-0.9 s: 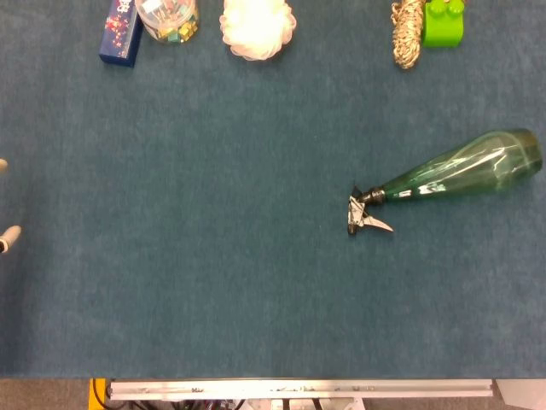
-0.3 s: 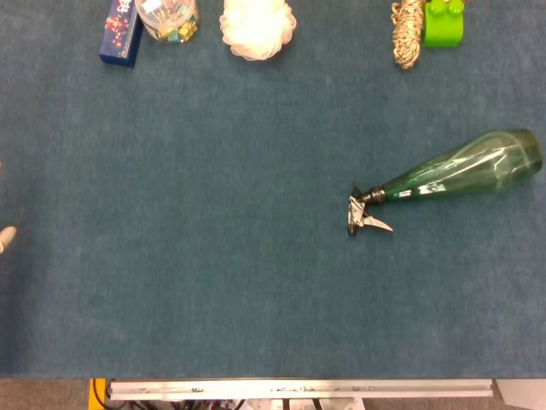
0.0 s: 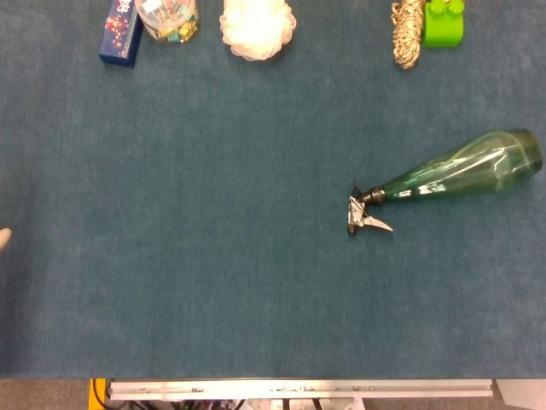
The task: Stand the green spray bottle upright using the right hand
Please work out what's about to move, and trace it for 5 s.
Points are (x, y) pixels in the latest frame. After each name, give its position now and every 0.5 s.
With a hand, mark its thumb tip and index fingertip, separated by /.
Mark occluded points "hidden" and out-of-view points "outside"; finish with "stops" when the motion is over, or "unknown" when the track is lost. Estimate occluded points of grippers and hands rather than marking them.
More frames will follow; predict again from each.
right hand: outside (534, 187)/(514, 115) (496, 188)/(466, 122) (469, 191)/(433, 129) (454, 196)/(417, 137) (445, 201)/(408, 144) (443, 202)/(406, 147) (443, 202)/(407, 147) (442, 202)/(407, 148) (443, 202)/(410, 152) (446, 197)/(416, 146)

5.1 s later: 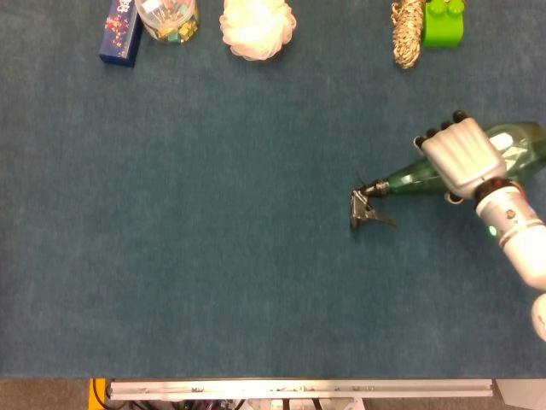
green spray bottle: (462, 167) (447, 165) (422, 154) (434, 139) (453, 129) stops
right hand: (447, 196)/(417, 144) (436, 192)/(418, 142) (417, 179)/(411, 125) (421, 165)/(430, 108) (444, 152)/(464, 97) (449, 149)/(469, 98) (445, 146)/(465, 96) (441, 150)/(462, 93) (435, 156)/(472, 72) (432, 164)/(472, 70) (452, 169)/(500, 70)

